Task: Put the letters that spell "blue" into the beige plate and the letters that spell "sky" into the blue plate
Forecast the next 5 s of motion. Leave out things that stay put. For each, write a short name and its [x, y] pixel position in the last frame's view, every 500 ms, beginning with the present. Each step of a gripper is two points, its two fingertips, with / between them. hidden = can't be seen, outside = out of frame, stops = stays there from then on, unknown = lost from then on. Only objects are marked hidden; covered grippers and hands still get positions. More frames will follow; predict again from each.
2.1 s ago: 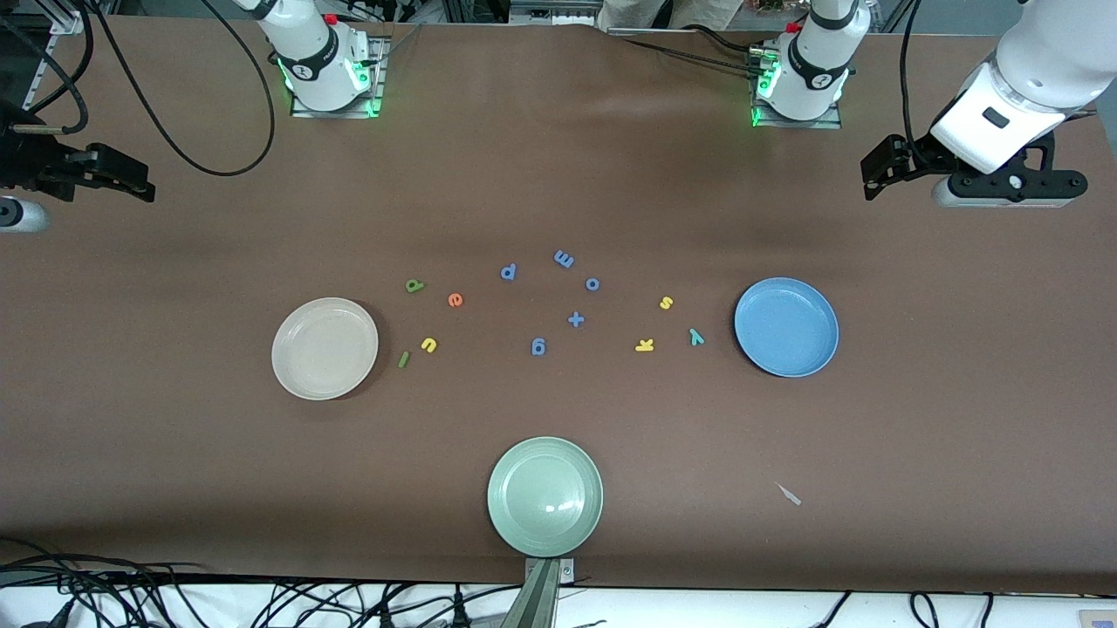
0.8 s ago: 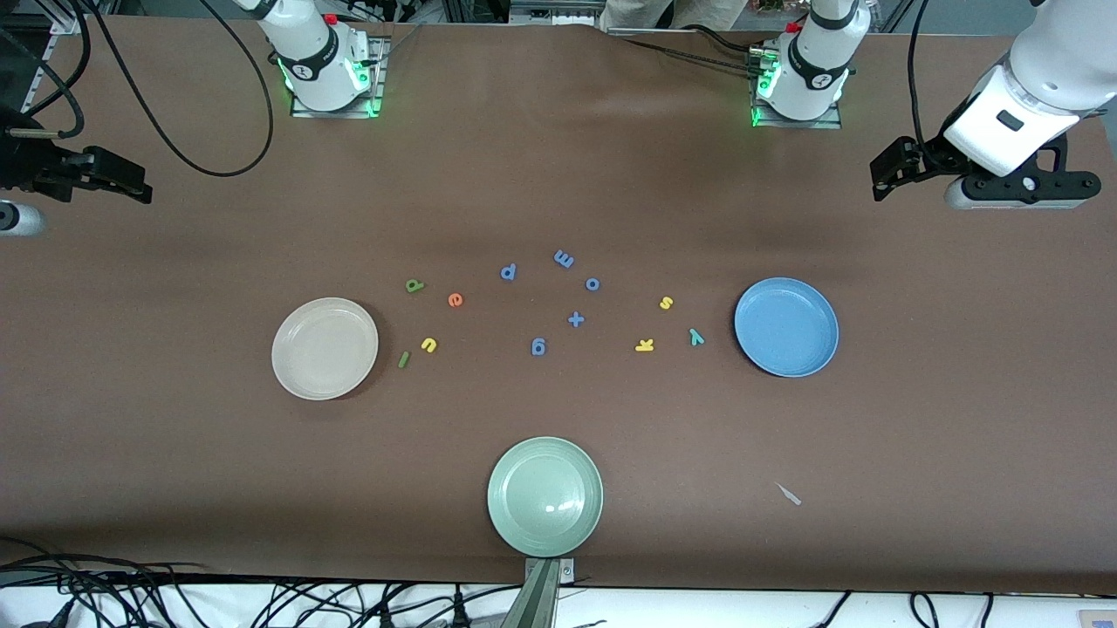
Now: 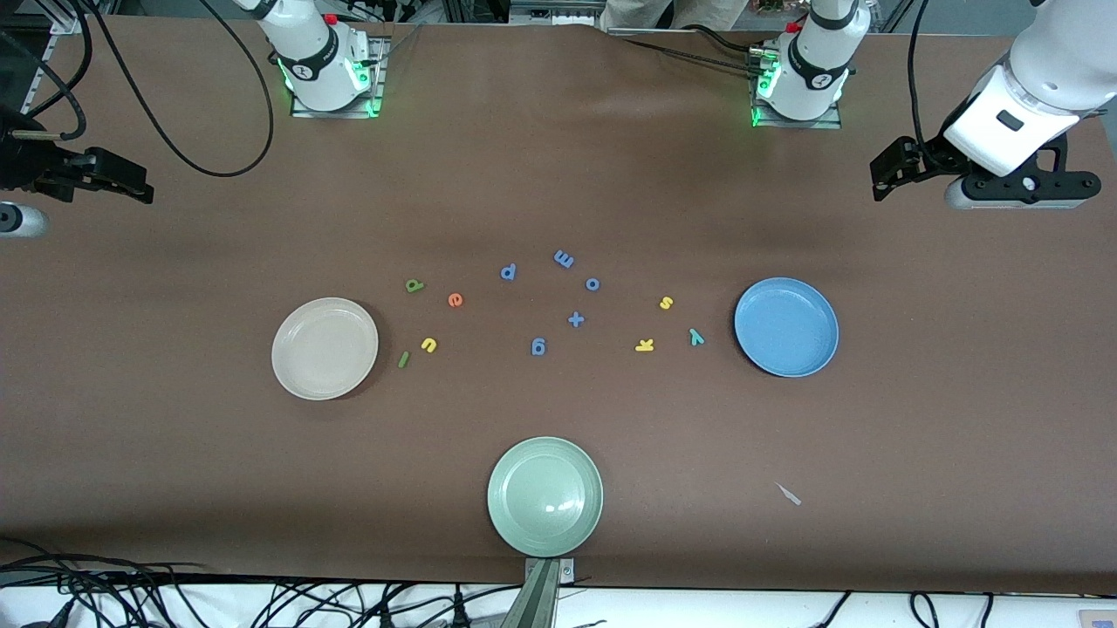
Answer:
robot's left gripper: [877, 195]/[945, 194] [880, 195]/[949, 194] [880, 195]/[949, 194] [878, 195]/[947, 194] [878, 195]/[947, 194] [878, 195]/[946, 194] [877, 195]/[946, 194] [819, 227]/[880, 230] [722, 289]/[776, 292] [681, 340]/[728, 334] [670, 344]/[711, 333]
robot's right gripper: [76, 196]/[149, 197] [79, 197]/[151, 198] [80, 197]/[152, 198] [81, 198]/[153, 199] [81, 198]/[153, 199] [112, 229]/[178, 230] [203, 277]/[260, 274] [284, 296]/[336, 297] [344, 296]/[391, 300] [373, 291]/[417, 299] [381, 281]/[423, 291]

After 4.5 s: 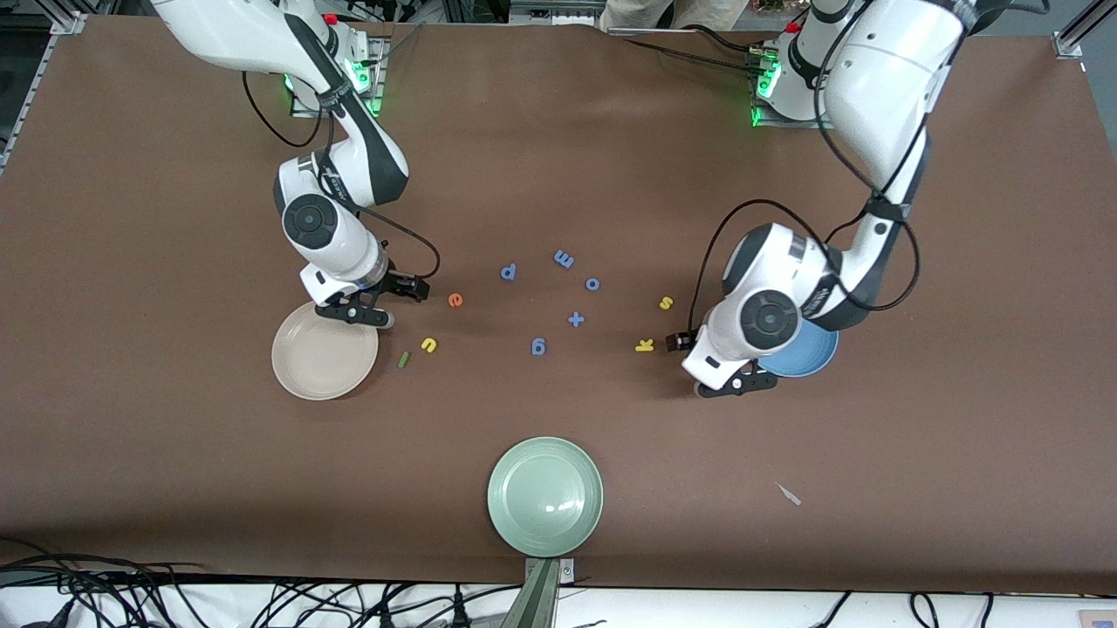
robot's left gripper: [680, 341]/[727, 334] [670, 344]/[711, 333] [686, 349]/[707, 343] [695, 346]/[696, 346] [706, 343]/[707, 343] [687, 334]/[690, 333] [672, 320]/[707, 312] [664, 313]/[707, 291] [696, 308]/[728, 280] [722, 308]/[747, 282] [718, 302]/[741, 278]
robot's right gripper: [374, 291]/[417, 298] [382, 281]/[423, 291] [387, 283]/[426, 293] [397, 287]/[420, 293] [402, 289]/[414, 292] [384, 295]/[396, 298] [326, 330]/[340, 332] [318, 334]/[352, 339] [357, 347]/[390, 357] [381, 353]/[411, 364] [396, 353]/[421, 362]

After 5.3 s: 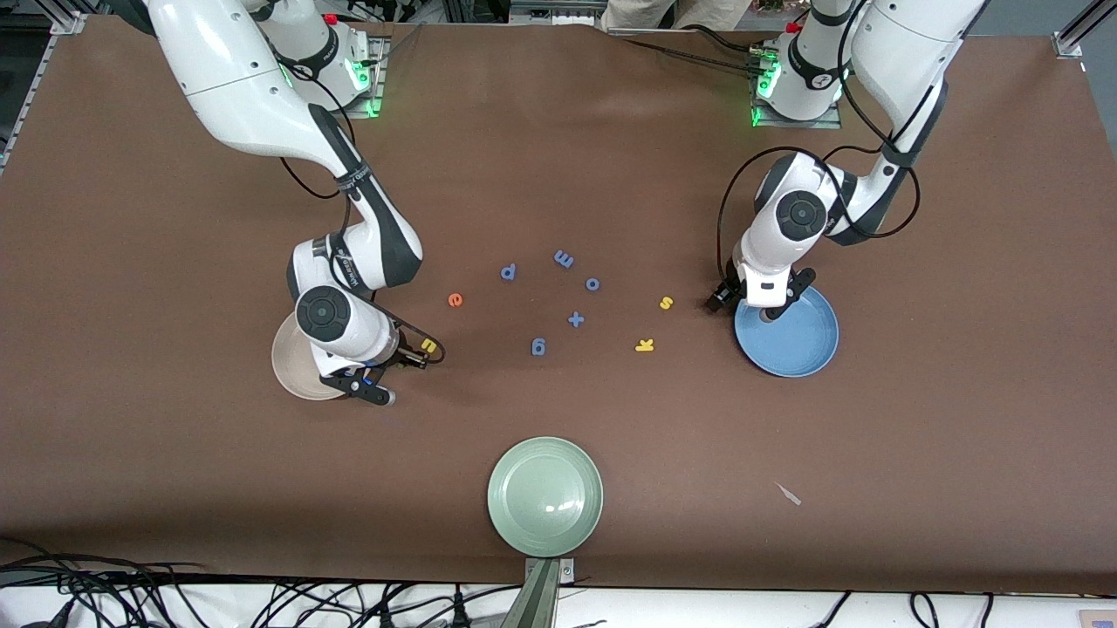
robot's left gripper: [712, 302]/[735, 279] [717, 298]/[728, 287] [714, 297]/[724, 288] [712, 290]/[723, 280] [786, 313]/[798, 304] [754, 320]/[788, 297] [676, 286]/[719, 274] [646, 283]/[691, 287] [645, 283]/[686, 300] [650, 292]/[682, 308] [660, 303]/[669, 307]
robot's right gripper: [398, 355]/[416, 362] [402, 359]/[406, 360] [376, 361]/[380, 362] [351, 353]/[371, 358] [366, 351]/[390, 359] [421, 340]/[443, 351] [421, 341]/[440, 350] [406, 344]/[417, 348] [347, 338]/[359, 341] [349, 331]/[378, 341] [409, 316]/[436, 330]

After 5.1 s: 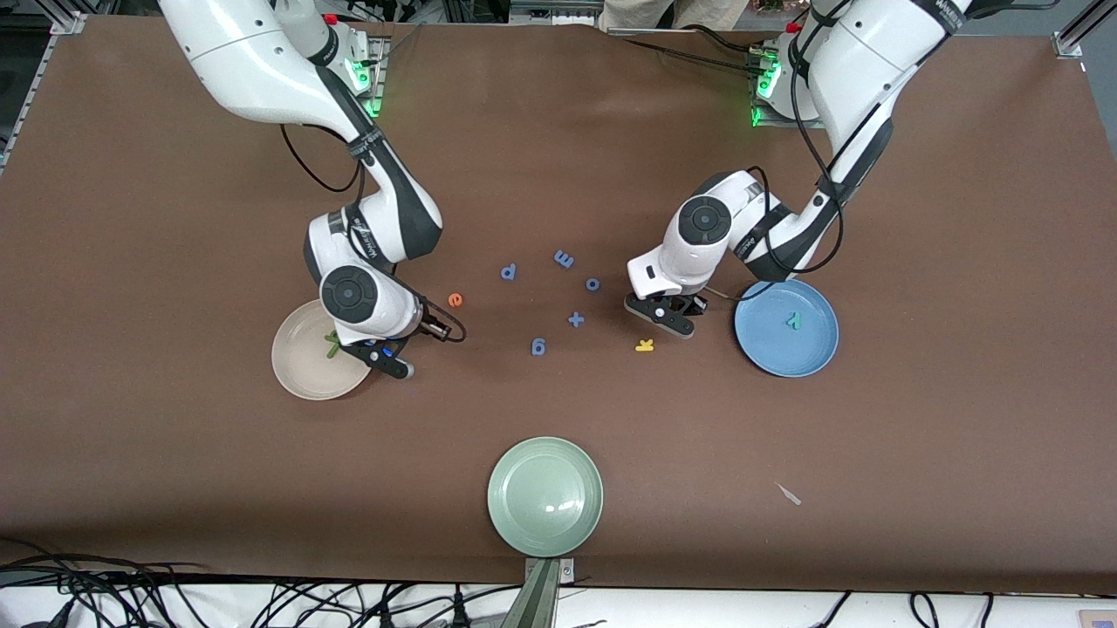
robot's left gripper: [659, 304]/[669, 309] [699, 309]/[709, 314] [759, 315]/[779, 327] [668, 291]/[709, 317] [628, 316]/[670, 337] [619, 323]/[662, 333] [627, 336]/[667, 344] [633, 339]/[662, 345] [639, 342]/[653, 345] [664, 336]/[680, 341] [754, 326]/[769, 334]
robot's right gripper: [412, 316]/[439, 330] [428, 310]/[453, 325] [437, 298]/[462, 313] [446, 291]/[469, 305] [451, 294]/[461, 300] [424, 298]/[433, 303] [414, 297]/[439, 309] [435, 298]/[461, 311] stops

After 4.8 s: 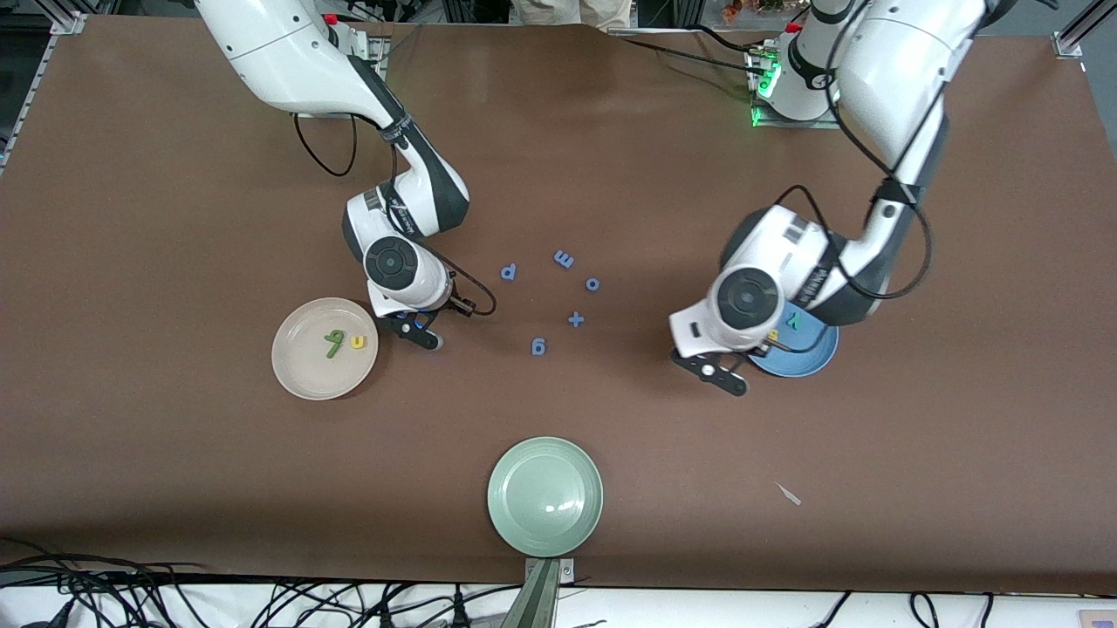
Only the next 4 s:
robot's left gripper: [714, 332]/[729, 340] [768, 309]/[789, 322] [758, 294]/[805, 321] [817, 269]/[881, 295] [906, 273]/[978, 287] [900, 252]/[966, 259] [891, 221]/[959, 228] [891, 209]/[958, 216] [896, 205]/[964, 212]
robot's right gripper: [445, 299]/[457, 305] [427, 297]/[440, 303] [347, 319]/[361, 322] [317, 328]/[352, 337] [283, 323]/[336, 334] [201, 289]/[265, 297] [88, 221]/[158, 221] [86, 188]/[157, 184] [89, 194]/[159, 191]

